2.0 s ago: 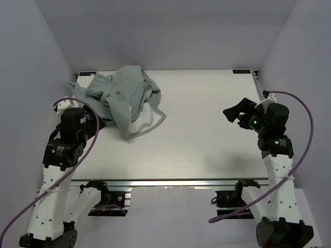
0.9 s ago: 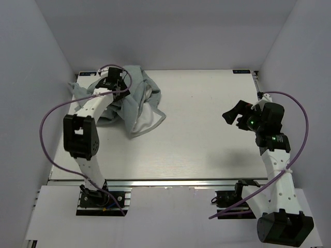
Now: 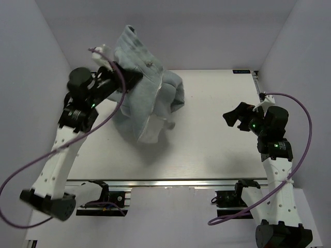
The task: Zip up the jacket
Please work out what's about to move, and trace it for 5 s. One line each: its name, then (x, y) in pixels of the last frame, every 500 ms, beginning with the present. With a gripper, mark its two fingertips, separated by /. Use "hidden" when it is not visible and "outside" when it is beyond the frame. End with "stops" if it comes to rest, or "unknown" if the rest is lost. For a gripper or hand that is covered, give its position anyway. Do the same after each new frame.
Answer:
grey zip jacket: (147, 89) (167, 144) (167, 145) (167, 145) (167, 143) (170, 142) (169, 143) (169, 139) (169, 110) (167, 110) (163, 127)
robot's left gripper: (140, 73)/(141, 73) (142, 117)/(155, 114) (124, 121)/(139, 115) (141, 117)/(154, 113) (140, 113)/(140, 112) (134, 138)/(135, 138) (135, 135)/(136, 135) (136, 132)/(136, 132) (124, 90)/(124, 90) (85, 88)/(86, 89) (116, 85)/(121, 80)
robot's right gripper: (224, 114)/(238, 117) (223, 117)/(236, 120) (211, 120)/(223, 119) (186, 133)/(198, 128) (211, 120)/(211, 120) (212, 130)/(219, 130) (192, 119)/(205, 110) (193, 126)/(193, 126) (219, 85)/(219, 85) (256, 78)/(256, 78) (201, 74)/(201, 74)

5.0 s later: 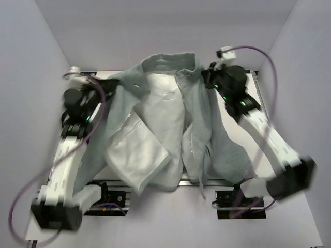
grey zip jacket: (163, 127) (166, 133) (167, 133) (168, 124) (168, 111) (167, 110) (167, 110) (167, 110) (165, 111) (163, 113) (165, 114)
robot's left gripper: (114, 82)/(117, 79) (123, 92)/(135, 84) (137, 145)/(150, 139) (141, 136)/(155, 131) (137, 116)/(150, 112) (119, 134)/(134, 126) (124, 141)/(137, 135) (131, 135)/(131, 135) (115, 121)/(115, 121) (96, 104)/(96, 104) (117, 96)/(117, 96)
robot's right gripper: (203, 72)/(203, 72) (189, 88)/(203, 87) (205, 137)/(219, 142) (207, 133)/(221, 139) (215, 115)/(229, 121) (206, 126)/(220, 129) (204, 129)/(206, 129) (206, 130)/(206, 130) (202, 122)/(202, 122) (167, 157)/(176, 151) (180, 139)/(194, 136)

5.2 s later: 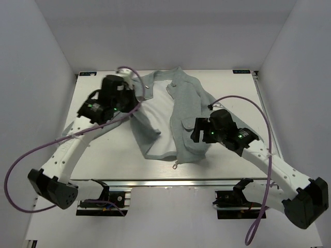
grey zip jacket: (165, 115) (163, 116) (162, 117) (162, 117) (162, 117) (161, 119) (159, 125) (158, 129) (158, 129) (159, 118) (159, 110)
robot's left gripper: (140, 104)/(140, 104) (178, 141)/(178, 141) (158, 125)/(175, 128) (141, 148)/(158, 151) (151, 147)/(157, 148) (138, 139)/(138, 139) (111, 166)/(116, 159) (119, 153)/(133, 141) (142, 146)/(157, 140) (135, 132)/(148, 125) (131, 117)/(144, 112)
robot's right gripper: (191, 136)/(205, 136) (193, 139)/(207, 138) (186, 140)/(198, 136) (175, 140)/(182, 140) (179, 135)/(179, 135) (178, 133)/(178, 133) (178, 151)/(178, 151) (178, 167)/(186, 164) (184, 159)/(197, 157) (185, 139)/(198, 139) (186, 123)/(199, 123)

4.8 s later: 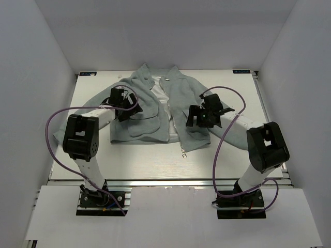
robot's left gripper: (130, 117)/(142, 111) (145, 117)/(160, 116) (136, 125)/(153, 123) (132, 132)/(148, 129) (131, 132)/(147, 129) (126, 132)/(143, 130) (143, 134)/(159, 134) (157, 136)/(171, 138) (156, 138)/(168, 139) (157, 137)/(170, 138) (159, 136)/(167, 136)
robot's right gripper: (186, 125)/(199, 126) (189, 121)/(203, 121) (184, 144)/(197, 139) (184, 148)/(197, 143) (183, 149)/(195, 145) (185, 146)/(186, 145) (189, 142)/(189, 142) (190, 140)/(190, 140) (190, 139)/(190, 139) (191, 141)/(191, 141) (193, 142)/(193, 142)

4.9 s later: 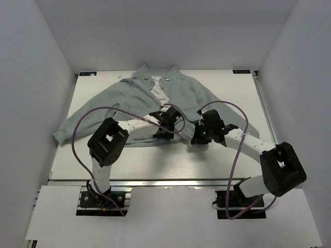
robot's left gripper: (159, 136)/(168, 137) (159, 136)/(165, 136) (159, 136)/(166, 137) (164, 138)/(165, 138) (164, 139)/(169, 140) (165, 140)/(169, 140) (167, 138)/(167, 138) (166, 123)/(166, 123) (173, 117)/(173, 117) (171, 112)/(171, 112) (170, 110)/(170, 110)
robot's right gripper: (192, 142)/(192, 142) (195, 143)/(195, 143) (197, 143)/(197, 143) (196, 143)/(196, 143) (195, 143)/(195, 143) (195, 143)/(195, 143) (190, 137)/(190, 137) (184, 124)/(184, 124) (184, 113)/(184, 113) (180, 113)/(180, 113) (179, 111)/(179, 111)

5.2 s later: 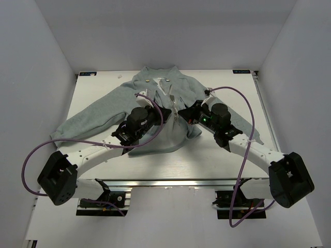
robot's left gripper: (170, 110)/(170, 110) (170, 110)/(170, 110) (171, 110)/(171, 110) (172, 111)/(172, 111) (173, 113)/(173, 113) (175, 120)/(175, 120) (172, 128)/(172, 128) (172, 137)/(172, 137) (173, 139)/(173, 139) stops
robot's right gripper: (179, 111)/(179, 111) (179, 111)/(179, 111) (178, 111)/(178, 111) (179, 110)/(179, 110) (179, 111)/(179, 111) (179, 112)/(179, 112) (179, 119)/(179, 119) (180, 131)/(183, 131) (180, 140)/(186, 139) (175, 149)/(181, 149) (172, 148)/(178, 148)

